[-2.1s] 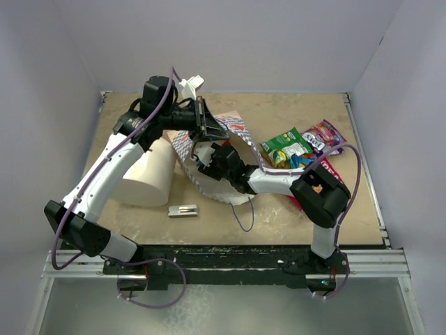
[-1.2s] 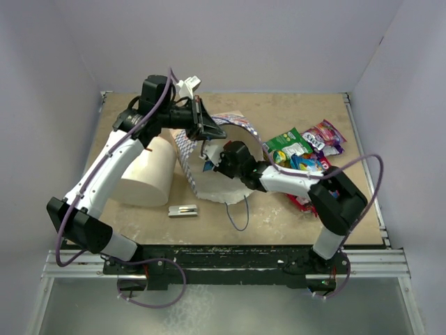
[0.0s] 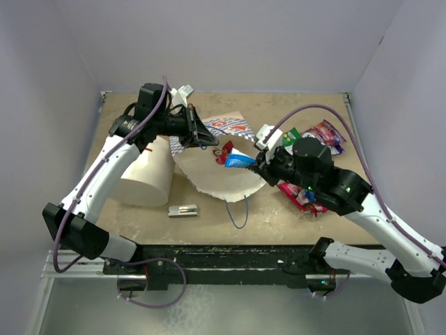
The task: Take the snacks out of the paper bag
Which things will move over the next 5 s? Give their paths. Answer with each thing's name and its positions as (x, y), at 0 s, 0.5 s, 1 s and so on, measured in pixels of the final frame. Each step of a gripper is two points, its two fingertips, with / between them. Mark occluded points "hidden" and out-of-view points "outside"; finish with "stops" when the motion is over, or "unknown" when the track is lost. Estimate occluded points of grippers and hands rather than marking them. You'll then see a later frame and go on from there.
small blue snack packet: (240, 160) (279, 134) (309, 138) (309, 141) (303, 141) (300, 140) stops
robot's right gripper: (250, 164)/(251, 163) (288, 138)/(288, 138) (315, 148)/(315, 148) (313, 145)/(314, 145) (300, 144)/(305, 144) (299, 140)/(314, 141) (277, 160)/(292, 158) (236, 181)/(248, 172) (222, 182)/(236, 170) (214, 185)/(226, 169) (208, 163)/(222, 151)

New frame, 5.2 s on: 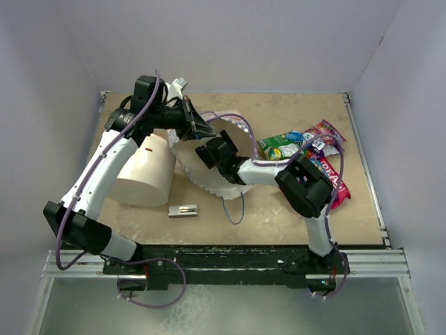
blue checkered paper bag: (213, 153) (208, 143) (213, 152) (215, 172) (215, 178) (214, 177) (217, 171) (217, 169) stops
robot's left gripper: (217, 133)/(217, 133) (217, 136)/(217, 136) (218, 133)/(218, 133) (223, 135)/(223, 135) (228, 131)/(228, 131) (229, 130)/(229, 130) (228, 133)/(228, 133) (228, 134)/(228, 134) (227, 136)/(227, 136) (226, 139)/(226, 139) (225, 142)/(225, 142)
robot's right gripper: (210, 154)/(226, 144) (216, 153)/(222, 149) (217, 165)/(227, 156) (216, 184)/(226, 171) (206, 192)/(215, 176) (201, 185)/(215, 170) (210, 177)/(226, 167) (215, 174)/(217, 173) (209, 174)/(219, 166) (212, 181)/(230, 170) (215, 178)/(217, 176)

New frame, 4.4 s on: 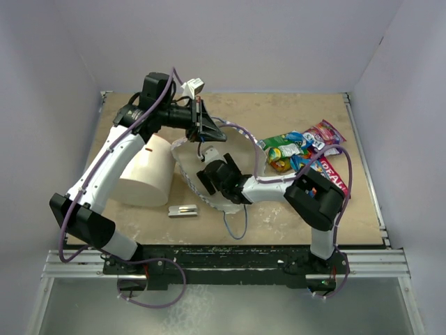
blue checkered paper bag: (220, 167) (220, 166) (220, 169) (217, 172) (216, 174) (222, 165) (220, 156) (218, 146) (216, 144) stops
small red snack packet: hidden hidden hidden (215, 186) (229, 157) (261, 125) (282, 121) (303, 116) (298, 138) (293, 145) (291, 146)
robot's left gripper: (227, 138)/(227, 138) (225, 142)/(225, 142) (225, 140)/(225, 140) (226, 133)/(226, 133) (231, 119)/(231, 119) (233, 107)/(233, 107) (205, 101)/(206, 100) (182, 108)/(191, 90) (160, 118)/(177, 104) (155, 131)/(173, 118) (155, 139)/(173, 126)
robot's right gripper: (211, 181)/(229, 169) (215, 179)/(220, 176) (208, 179)/(209, 178) (215, 186)/(216, 185) (226, 159)/(226, 159) (260, 124)/(261, 123) (289, 117)/(289, 117) (305, 120)/(305, 120) (294, 140)/(294, 140) (290, 143)/(298, 143) (285, 138)/(309, 137)

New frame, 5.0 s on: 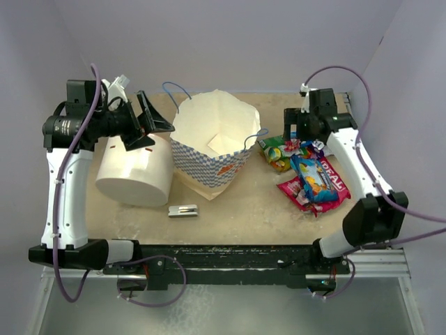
robot's left gripper: (156, 140)/(174, 128) (155, 135)/(173, 127) (125, 130)/(153, 140) (117, 131)/(145, 135) (113, 129)/(142, 131) (111, 129)/(140, 130) (111, 129)/(140, 129) (112, 130)/(141, 130) stops
robot's right gripper: (284, 138)/(309, 137) (286, 111)/(311, 114) (328, 111)/(358, 110) (327, 107)/(356, 111) (328, 110)/(358, 115) (331, 111)/(362, 117) (325, 111)/(355, 116) (323, 112)/(353, 115) stops

